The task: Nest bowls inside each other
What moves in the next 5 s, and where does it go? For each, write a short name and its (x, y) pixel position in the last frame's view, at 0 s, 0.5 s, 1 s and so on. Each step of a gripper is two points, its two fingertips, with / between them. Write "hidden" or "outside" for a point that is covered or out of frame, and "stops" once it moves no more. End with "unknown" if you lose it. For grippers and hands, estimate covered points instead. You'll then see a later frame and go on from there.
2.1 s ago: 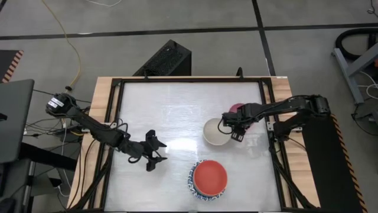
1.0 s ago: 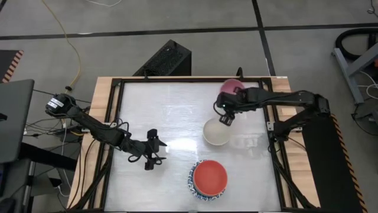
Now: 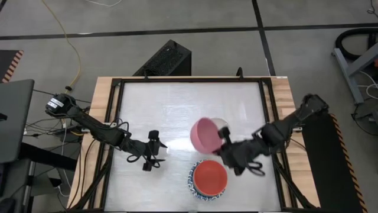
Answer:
pink bowl: (206, 136) (209, 157) (212, 166) (212, 173) (212, 176) stops
robot's right gripper: (214, 153)/(213, 153) (214, 173)/(214, 173) (224, 187)/(224, 187) (221, 194)/(221, 193) (221, 194)/(220, 194) (221, 195)/(220, 195) (220, 195)/(220, 193) (218, 196)/(218, 193) (216, 192)/(215, 189) (214, 189)/(214, 186) (215, 193)/(215, 190)

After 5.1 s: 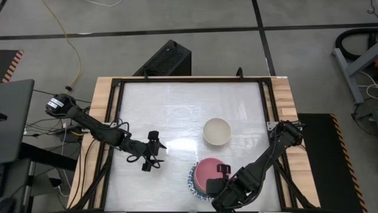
robot's left gripper: (167, 149)/(165, 160) (166, 148)/(164, 159) (166, 148)/(164, 159) (166, 148)/(164, 159) (168, 149)/(166, 161) (172, 155)/(169, 167) (166, 136)/(164, 150) (156, 124)/(158, 136) (158, 128)/(160, 138) stops
robot's right gripper: (215, 193)/(215, 190) (217, 186)/(217, 184) (219, 186)/(219, 185) (217, 184)/(217, 184) (213, 180)/(213, 179) (213, 154)/(213, 153) (229, 120)/(230, 119) (236, 119)/(237, 117) (233, 118)/(237, 114) (232, 116)/(239, 111) (225, 122)/(230, 116)

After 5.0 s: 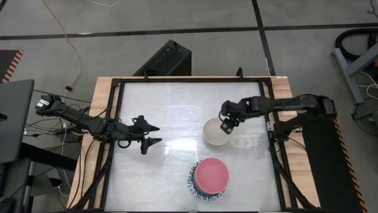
cream bowl: (217, 132) (217, 132) (219, 132) (219, 129) (210, 117) (202, 114) (198, 123) (206, 147) (217, 170) (217, 174) (218, 176)
robot's left gripper: (160, 129)/(162, 139) (159, 130)/(161, 140) (159, 129)/(162, 139) (158, 129)/(161, 139) (158, 128)/(160, 138) (152, 130)/(152, 142) (151, 133)/(150, 145) (147, 136)/(145, 149) (145, 143)/(141, 156) stops
robot's right gripper: (225, 122)/(230, 116) (224, 122)/(229, 116) (225, 123)/(228, 119) (226, 119)/(227, 118) (220, 109)/(220, 109) (210, 103)/(210, 103) (202, 110)/(203, 110) (210, 130)/(210, 129) (220, 158)/(221, 157) stops

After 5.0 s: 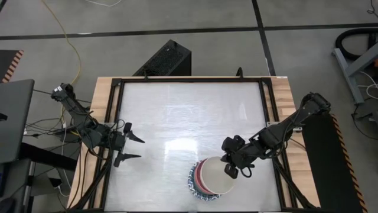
robot's left gripper: (145, 143)/(141, 156) (145, 142)/(142, 155) (145, 142)/(142, 155) (147, 144)/(144, 157) (147, 144)/(144, 157) (147, 144)/(144, 157) (147, 143)/(144, 156) (149, 147)/(146, 160) (153, 165)/(148, 178) (155, 168)/(150, 182) (155, 168)/(150, 182)
robot's right gripper: (221, 160)/(221, 160) (220, 162)/(220, 162) (216, 163)/(217, 162) (215, 165)/(217, 160) (215, 165)/(217, 159) (224, 172)/(225, 171) (221, 175)/(221, 174) (217, 184)/(218, 184) (218, 212)/(218, 212) (212, 212)/(212, 212) (213, 209)/(213, 209)

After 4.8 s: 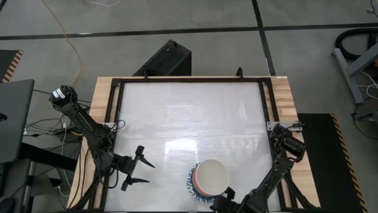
pink bowl: (209, 179) (209, 177) (202, 167) (197, 156) (192, 145) stops
cream bowl: (212, 177) (211, 175) (204, 165) (199, 153) (194, 141) stops
bowl with red interior: (208, 180) (208, 180) (201, 170) (196, 159) (192, 148) stops
blue and white patterned bowl: (206, 183) (206, 183) (199, 173) (195, 162) (190, 152) stops
robot's left gripper: (155, 168)/(150, 182) (155, 168)/(150, 182) (155, 168)/(150, 181) (155, 166)/(151, 179) (153, 156)/(149, 169) (144, 144)/(140, 158) (132, 137)/(126, 150) (122, 129)/(115, 142) (125, 128)/(118, 140) (117, 135)/(107, 147) (124, 141)/(115, 153)
robot's right gripper: (211, 209)/(211, 208) (214, 203)/(215, 202) (207, 192)/(208, 192) (203, 174)/(203, 173) (200, 167)/(200, 166) (198, 165)/(198, 164) (206, 154)/(206, 154) (218, 129)/(218, 129) (226, 124)/(226, 123) (232, 130)/(232, 129) (238, 136)/(237, 135)

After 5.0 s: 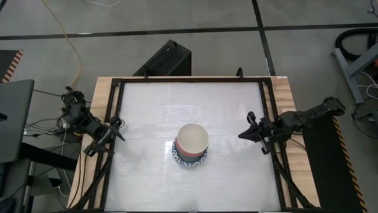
robot's left gripper: (124, 141)/(115, 153) (135, 151)/(126, 162) (135, 158)/(126, 169) (138, 155)/(130, 166) (139, 153)/(132, 164) (139, 151)/(132, 163) (136, 154)/(128, 166) (138, 154)/(131, 166) (143, 144)/(139, 156) (145, 139)/(142, 151) (145, 139)/(142, 151)

